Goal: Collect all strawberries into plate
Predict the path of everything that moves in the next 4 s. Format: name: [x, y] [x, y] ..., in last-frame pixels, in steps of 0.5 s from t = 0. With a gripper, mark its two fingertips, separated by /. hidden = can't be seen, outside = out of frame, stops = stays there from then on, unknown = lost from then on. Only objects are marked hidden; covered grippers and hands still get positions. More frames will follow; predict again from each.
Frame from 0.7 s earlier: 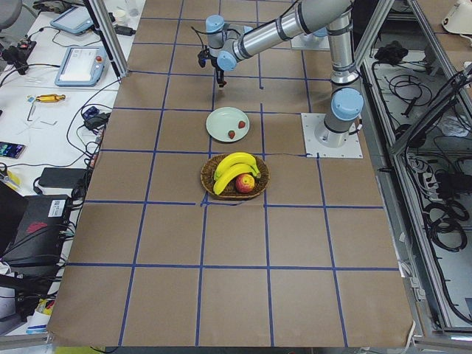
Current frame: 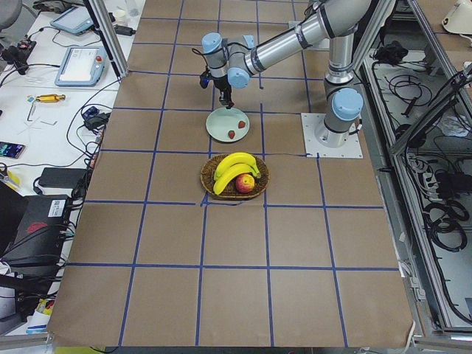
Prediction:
red strawberry: [229, 105] [233, 117] [234, 122] stops
robot's left gripper: [230, 110]/[231, 106] [230, 118]/[232, 112] [218, 108]/[222, 95] [210, 74]/[214, 60] [216, 54]/[219, 39] [218, 51]/[220, 36] [228, 51]/[229, 35] [225, 54]/[226, 40] [220, 54]/[222, 40]

